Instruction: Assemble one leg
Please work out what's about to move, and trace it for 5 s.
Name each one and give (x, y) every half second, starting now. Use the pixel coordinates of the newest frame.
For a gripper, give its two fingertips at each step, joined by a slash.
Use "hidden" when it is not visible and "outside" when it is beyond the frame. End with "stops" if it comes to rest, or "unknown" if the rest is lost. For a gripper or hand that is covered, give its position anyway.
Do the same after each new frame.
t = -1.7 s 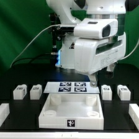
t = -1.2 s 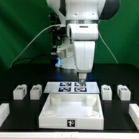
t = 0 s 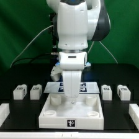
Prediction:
white square tabletop: (72, 111) (72, 113) (72, 113) (86, 116) (100, 119) (106, 120) stops
gripper: (73, 104)/(73, 95) (73, 101)/(73, 98) (73, 100)/(73, 99) (92, 104)/(92, 103) (100, 107)/(100, 106) (101, 110)/(99, 103) (101, 112)/(99, 102) (101, 112)/(98, 101) (108, 96)/(113, 88) (115, 93)/(131, 88) (122, 92)/outside

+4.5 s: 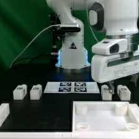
white table leg with tags: (124, 93) (124, 93) (124, 93) (124, 93) (124, 93) (124, 93) (125, 93) (126, 93) (126, 93) (126, 81) (128, 77)
gripper: (115, 93)/(131, 88) (122, 92)/outside (119, 91)/outside (119, 90)/(138, 90) (118, 89)/(138, 89) (116, 93)/(135, 93) (120, 93)/(135, 93) (123, 93)/(132, 93) (123, 93)/(132, 93) (123, 81)/(132, 81) (124, 74)/(133, 73)

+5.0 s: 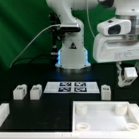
white table leg with tags: (128, 77) (113, 79) (110, 86) (125, 89) (131, 101) (133, 106) (135, 110) (134, 112) stops
gripper: (124, 74)/(133, 73) (107, 72)/(119, 71) (103, 80)/(115, 79) (118, 83)/(130, 81) (123, 95)/(135, 93) (125, 99)/(137, 97) (127, 103)/outside (126, 107)/(138, 105) (127, 106)/outside (117, 109)/outside (117, 109)/outside

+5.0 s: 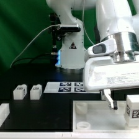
gripper: (117, 109)/outside (119, 92)/outside (122, 95)/outside (127, 106)/outside (116, 106)/outside (123, 106)/(137, 105) (124, 107)/(138, 108) (125, 105)/(134, 110) (127, 103)/(131, 108) (120, 103)/outside (118, 106)/outside

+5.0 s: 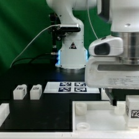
gripper: (118, 106)/outside (126, 107)/outside (129, 105)/(138, 111) (130, 105)/(138, 112) (125, 104)/outside (125, 107)/outside (132, 106)/outside (126, 106)/(134, 111) (129, 104)/(133, 111) (127, 105)/outside (121, 109)/outside

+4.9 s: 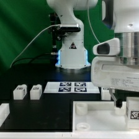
gripper: (122, 108)/outside (121, 110)/outside (130, 109)/outside (129, 109)/(135, 115) (129, 108)/(135, 117) (121, 111)/outside (126, 110)/outside (131, 110)/outside (127, 110)/(138, 116) (128, 108)/(131, 116) (124, 108)/outside

